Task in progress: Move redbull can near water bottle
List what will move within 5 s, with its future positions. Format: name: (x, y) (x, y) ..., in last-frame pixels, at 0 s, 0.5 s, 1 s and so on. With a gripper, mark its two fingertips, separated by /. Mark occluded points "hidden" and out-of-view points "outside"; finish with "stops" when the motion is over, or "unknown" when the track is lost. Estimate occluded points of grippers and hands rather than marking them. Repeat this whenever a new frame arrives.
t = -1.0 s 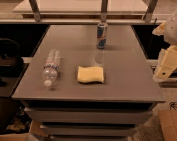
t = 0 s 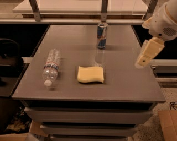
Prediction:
blue and silver Red Bull can: (102, 36) (102, 36) (102, 36) (102, 36) (102, 36) (102, 36) (102, 36) (101, 35) (100, 32) (96, 30) (90, 32)
robot gripper: (139, 66)/(143, 25) (122, 56)/(134, 23) (111, 49)/(127, 23) (105, 44)/(121, 24) (101, 42)/(117, 23) (100, 40)/(112, 23) (98, 36)/(105, 24) (98, 33)/(103, 24) (98, 31)/(102, 22) (94, 29)/(98, 19) (89, 31)/(92, 21)

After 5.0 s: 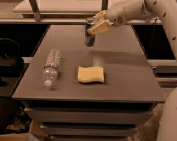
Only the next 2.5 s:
blue and silver Red Bull can: (90, 32) (77, 39) (67, 45) (64, 47) stops
robot gripper: (89, 31)/(92, 21) (76, 38)/(78, 25) (66, 44)/(67, 31) (63, 46)/(64, 33) (62, 47)/(62, 34) (62, 48)/(63, 35)

